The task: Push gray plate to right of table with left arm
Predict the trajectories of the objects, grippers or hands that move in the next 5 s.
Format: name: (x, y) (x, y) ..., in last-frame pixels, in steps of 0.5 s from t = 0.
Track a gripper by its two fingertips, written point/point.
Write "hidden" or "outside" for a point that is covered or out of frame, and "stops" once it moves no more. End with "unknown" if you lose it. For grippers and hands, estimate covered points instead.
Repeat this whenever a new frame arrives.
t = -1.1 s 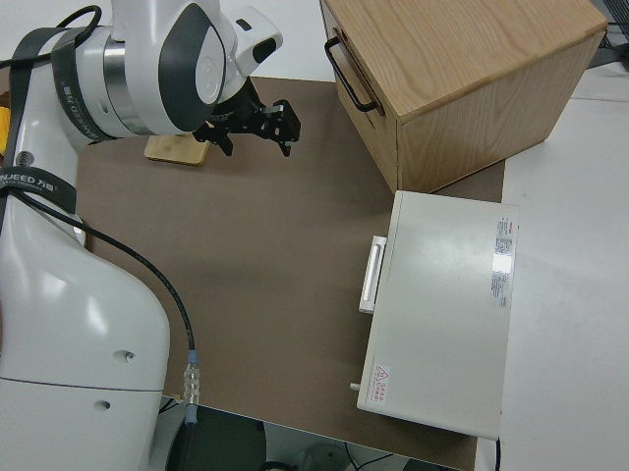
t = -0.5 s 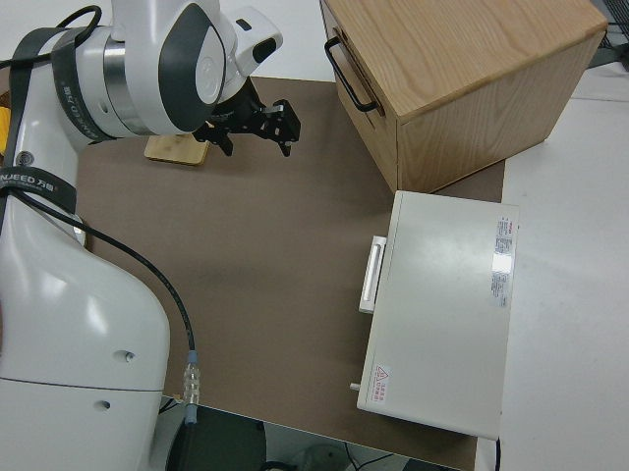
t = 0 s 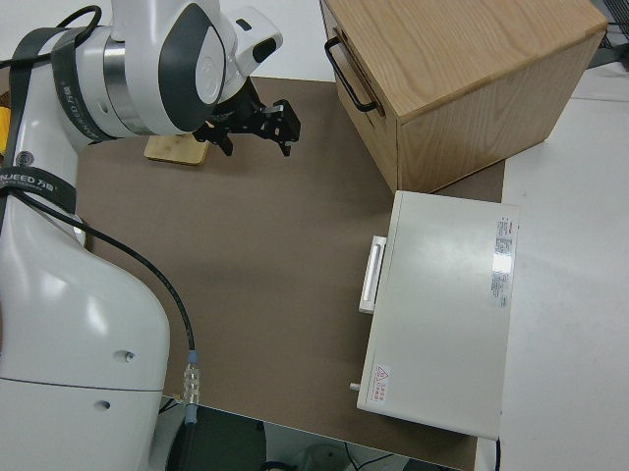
gray plate: (50, 238) (50, 238) (50, 238) (50, 238) (50, 238) (50, 238) (58, 240) (66, 242) (75, 244) (111, 254) (147, 263)
left gripper: outside outside outside outside outside outside outside outside (44, 238)/(41, 244) (80, 248)/(76, 254) (115, 257)/(111, 263)

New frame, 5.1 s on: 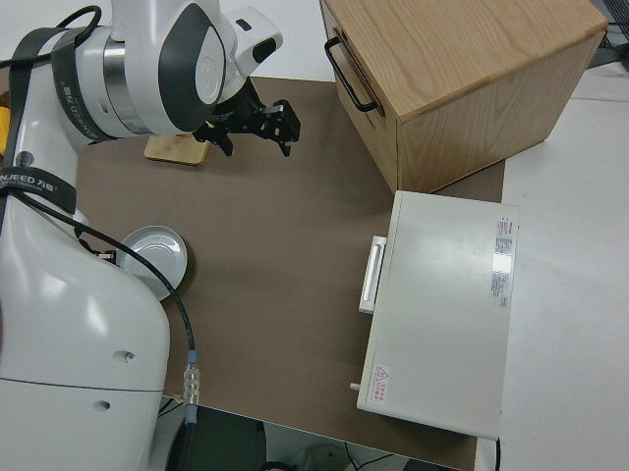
gray plate: (151, 264) (179, 269) (206, 274) (230, 278) (238, 279) (245, 281) stops
left gripper: (120, 258)/(116, 264) (147, 265)/(144, 273) (174, 273)/(171, 281) (199, 279)/(194, 289) (214, 280)/(194, 292) (219, 279)/(187, 291) (185, 263)/(150, 273) (150, 247)/(114, 256) (94, 223)/(57, 234) (61, 209)/(24, 222) outside

